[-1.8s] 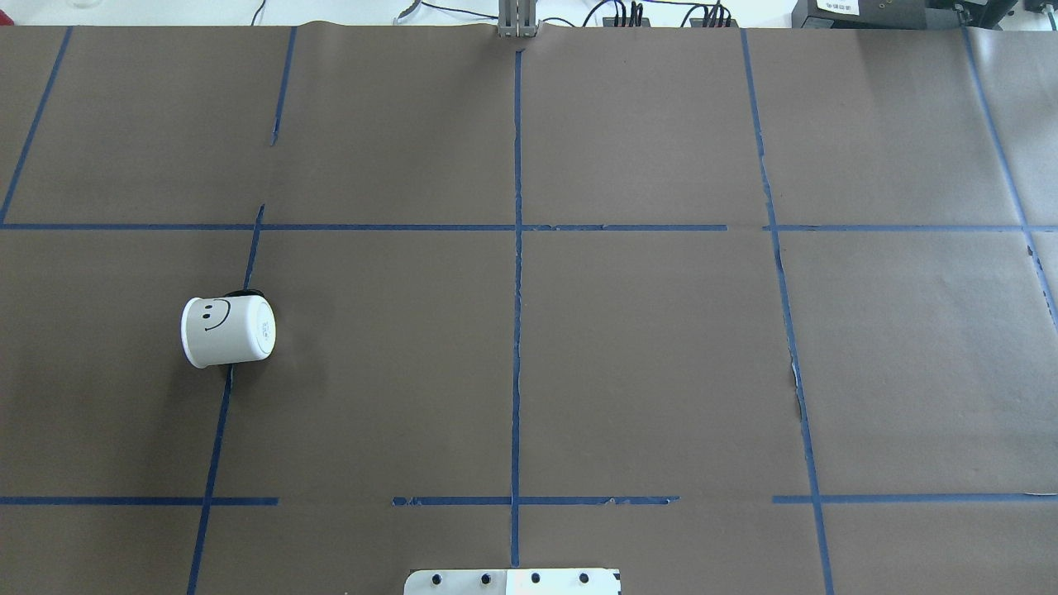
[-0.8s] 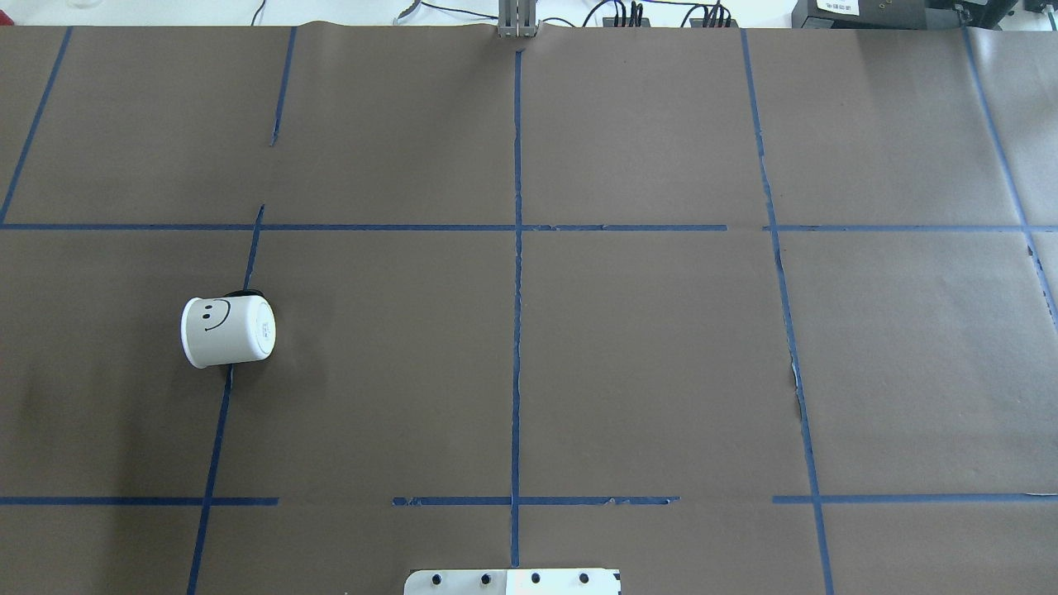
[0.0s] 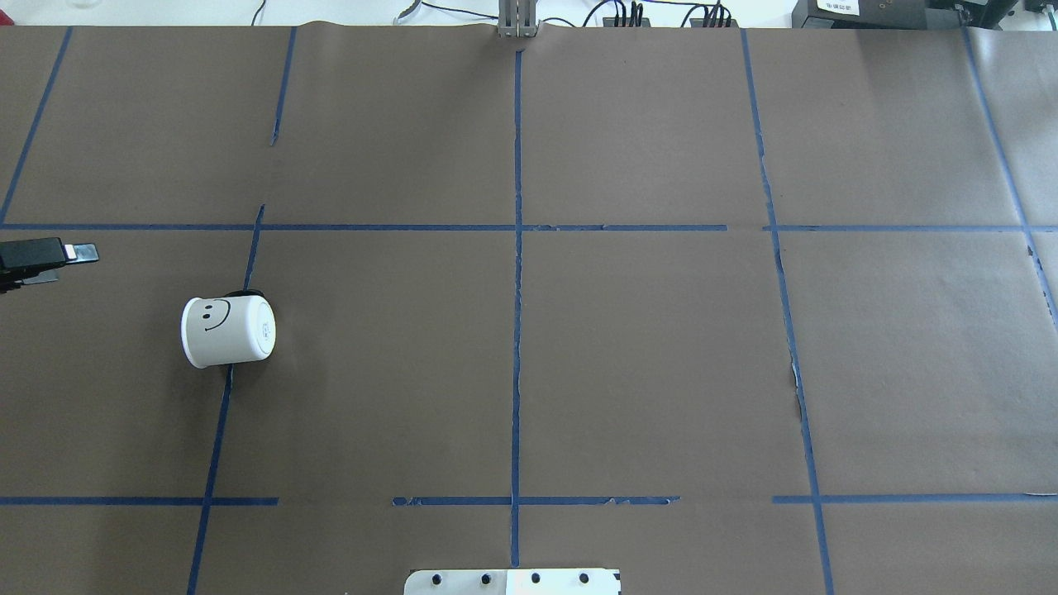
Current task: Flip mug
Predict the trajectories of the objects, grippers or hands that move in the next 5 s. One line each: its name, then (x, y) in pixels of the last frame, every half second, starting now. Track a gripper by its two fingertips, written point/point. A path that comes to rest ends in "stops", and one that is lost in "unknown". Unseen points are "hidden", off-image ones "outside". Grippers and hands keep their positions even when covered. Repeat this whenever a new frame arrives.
white smiley mug with black handle: (228, 329) (228, 329) (229, 329) (235, 328) (250, 330) (287, 310) (341, 283) (411, 265) (460, 286) (504, 306) (505, 306)
robot's left gripper: (45, 270)/(86, 252) (123, 295)/(147, 282) (183, 300)/(206, 289) (220, 309)/(237, 300) (248, 332)/(253, 330) (296, 303)/(297, 303) (353, 273)/(355, 272) (440, 244)/(443, 242) (506, 279)/(510, 277) (526, 294)/(529, 292) (518, 301)/(542, 292)

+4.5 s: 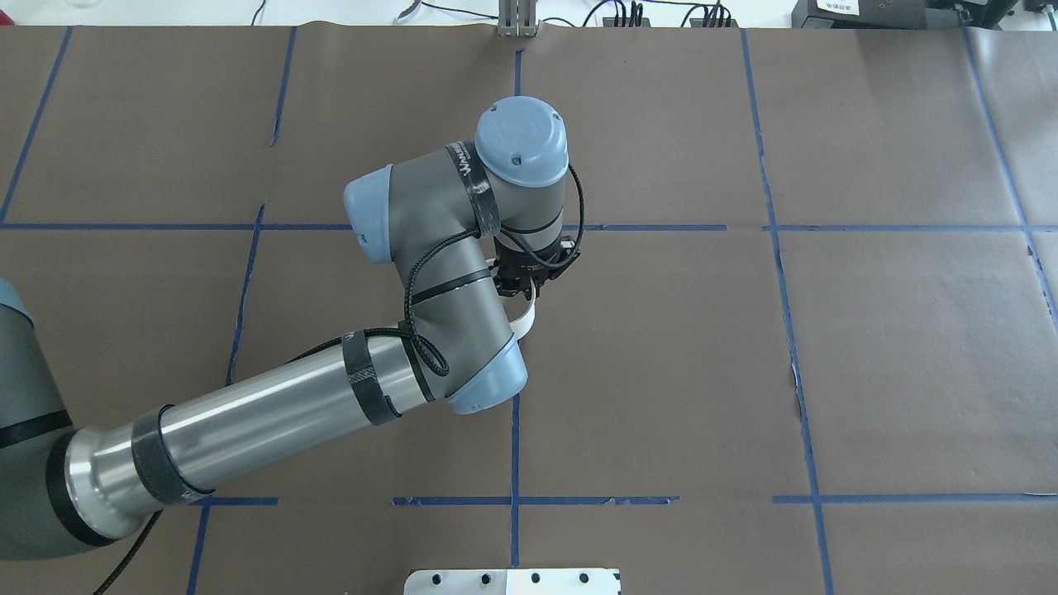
robot's left gripper: (525, 293)/(528, 291) (520, 301)/(539, 294) (466, 269)/(531, 246) (239, 194)/(315, 194) outside outside outside outside outside stops

